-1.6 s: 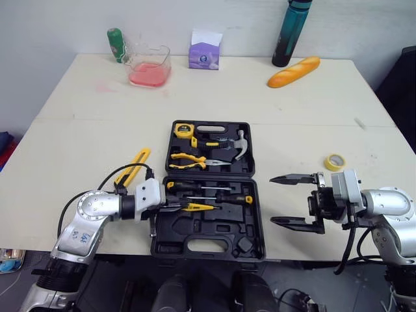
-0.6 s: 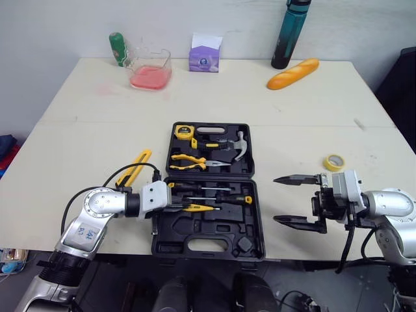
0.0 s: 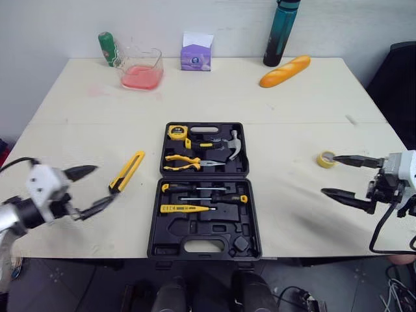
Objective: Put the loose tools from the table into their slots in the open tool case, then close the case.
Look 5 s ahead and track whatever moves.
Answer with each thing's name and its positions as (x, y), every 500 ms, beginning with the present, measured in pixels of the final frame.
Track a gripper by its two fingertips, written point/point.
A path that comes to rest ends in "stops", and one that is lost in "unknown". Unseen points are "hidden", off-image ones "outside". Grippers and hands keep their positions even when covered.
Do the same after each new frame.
yellow utility knife: (127, 172) (123, 174) (118, 176) (117, 177) (121, 175) (126, 172) (128, 172) (130, 171) (132, 167) (147, 161) (200, 198)
yellow tape roll: (327, 159) (323, 157) (319, 155) (318, 155) (322, 156) (327, 159) (329, 160) stops
left gripper: (98, 167)/(116, 196) (49, 186)/(65, 207) (0, 205)/(14, 218) (27, 182)/(55, 197) (66, 174)/(95, 187) (109, 169)/(135, 179) (115, 170)/(139, 179) (121, 171)/(141, 179) (128, 168)/(138, 175) (142, 158)/(150, 173) (192, 193)/(191, 212)
right gripper: (333, 158)/(321, 190) (362, 172)/(360, 204) (391, 185)/(400, 218) (377, 156)/(361, 183) (343, 149)/(327, 178) (304, 148)/(293, 181) (296, 150)/(286, 185) (289, 154)/(281, 190) (290, 160)/(283, 195) (300, 164)/(294, 198) (309, 171)/(305, 208)

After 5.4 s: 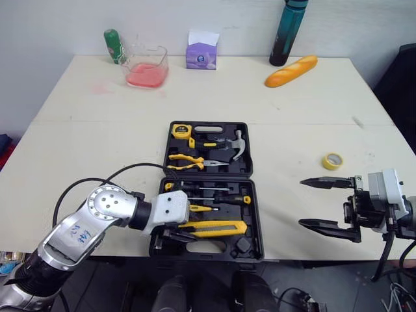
left gripper: (195, 229)/(198, 240) (194, 227)/(197, 237) (194, 226)/(197, 236) (194, 218)/(197, 239) (204, 195)/(203, 225) (208, 207)/(207, 212) (209, 217)/(207, 222) (209, 227)/(208, 231) (208, 227)/(207, 231) (197, 203)/(196, 211) (71, 168)/(96, 187)
right gripper: (300, 182)/(298, 222) (293, 176)/(291, 215) (293, 180)/(291, 219) (295, 182)/(293, 220) (303, 184)/(300, 221) (308, 181)/(303, 218) (307, 182)/(302, 218) (306, 183)/(300, 218) (304, 181)/(298, 216) (318, 174)/(309, 207) (406, 150)/(385, 174)

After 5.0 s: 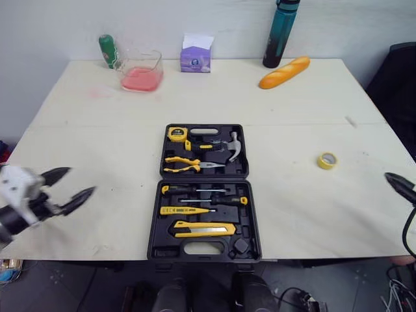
yellow tape roll: (327, 161) (324, 159) (321, 158) (321, 156) (322, 155) (320, 154) (318, 155) (315, 156) (293, 160) (259, 166) (241, 218)
left gripper: (71, 168)/(96, 187) (47, 177)/(76, 192) (40, 183)/(71, 197) (102, 176)/(123, 201) (164, 168)/(174, 205) (190, 165)/(196, 207) (191, 165)/(198, 207) (191, 166)/(200, 208) (184, 170)/(193, 212) (172, 178)/(180, 219) (182, 194)/(176, 233)
right gripper: (406, 150)/(385, 174) (412, 151)/(392, 174) (409, 153)/(391, 175) (376, 151)/(363, 173) (343, 150)/(334, 172) (327, 151)/(321, 170) (322, 152)/(317, 167) (317, 154)/(313, 165) (295, 159)/(292, 168) (261, 166)/(260, 176) (244, 219)/(247, 230)

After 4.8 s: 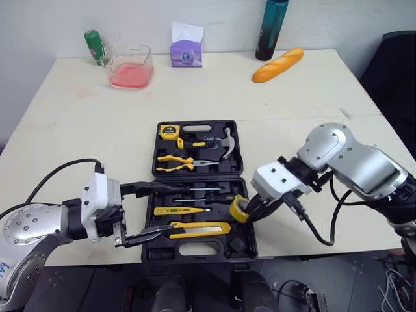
yellow tape roll: (241, 209) (240, 232) (239, 241) stops
left gripper: (187, 189)/(175, 226) (175, 202)/(178, 243) (172, 206)/(181, 248) (170, 208)/(180, 250) (167, 204)/(178, 245) (170, 205)/(175, 248) (152, 193)/(162, 231) (135, 181)/(148, 213) (124, 172)/(139, 198) (138, 176)/(146, 191) (153, 179)/(153, 183)
right gripper: (244, 210)/(248, 220) (243, 234)/(247, 244) (242, 242)/(247, 252) (240, 244)/(256, 259) (239, 242)/(263, 262) (231, 241)/(234, 246) (238, 220)/(240, 225) (245, 200)/(247, 204) (250, 183)/(250, 187) (244, 179)/(245, 183) (239, 176)/(240, 180)

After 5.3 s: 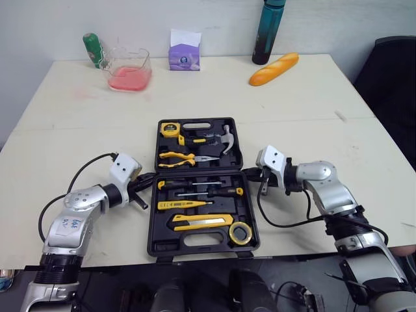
yellow utility knife: (200, 222) (201, 218) (200, 219) (198, 219) (198, 218) (196, 218) (198, 215) (194, 201) (191, 191) (188, 194) hidden
yellow tape roll: (240, 233) (241, 229) (241, 229) (239, 229) (237, 228) (237, 228) (238, 224) (232, 211) (228, 202) (226, 207) hidden
black tool case: (202, 187) (202, 184) (202, 184) (200, 183) (198, 183) (198, 183) (198, 181) (195, 158) (191, 146) (189, 174) (191, 193)
left gripper: (157, 174)/(157, 177) (138, 166)/(150, 176) (139, 159)/(151, 169) (159, 153)/(158, 157) (159, 154)/(157, 158) (160, 153)/(158, 157) (160, 153)/(158, 157) (154, 135)/(154, 139) (148, 126)/(151, 129) (140, 148)/(146, 153) (118, 168)/(134, 182)
right gripper: (241, 170)/(242, 174) (255, 158)/(247, 170) (254, 150)/(246, 162) (237, 147)/(238, 151) (233, 146)/(235, 150) (231, 146)/(232, 150) (231, 144)/(232, 149) (233, 132)/(232, 137) (236, 126)/(234, 132) (245, 146)/(240, 155) (261, 162)/(252, 185)

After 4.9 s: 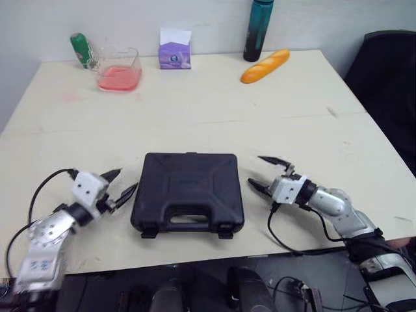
black tool case: (188, 193) (200, 190) (201, 190) (203, 190) (211, 187) (229, 179) (231, 178) (229, 178) (229, 179) (228, 180) (224, 181)
left gripper: (122, 169)/(138, 183) (106, 164)/(119, 176) (128, 159)/(136, 168) (150, 153)/(154, 159) (166, 156)/(166, 160) (170, 171)/(170, 175) (172, 181)/(172, 185) (250, 162)/(250, 166) (264, 163)/(263, 167) (270, 165)/(269, 169) (266, 167)/(265, 171)
right gripper: (257, 156)/(248, 179) (274, 184)/(267, 207) (261, 203)/(257, 219) (247, 222)/(246, 231) (244, 224)/(245, 228) (259, 198)/(259, 201) (271, 194)/(271, 197) (288, 189)/(287, 192) (284, 188)/(283, 191) (280, 185)/(279, 188) (275, 181)/(274, 184)

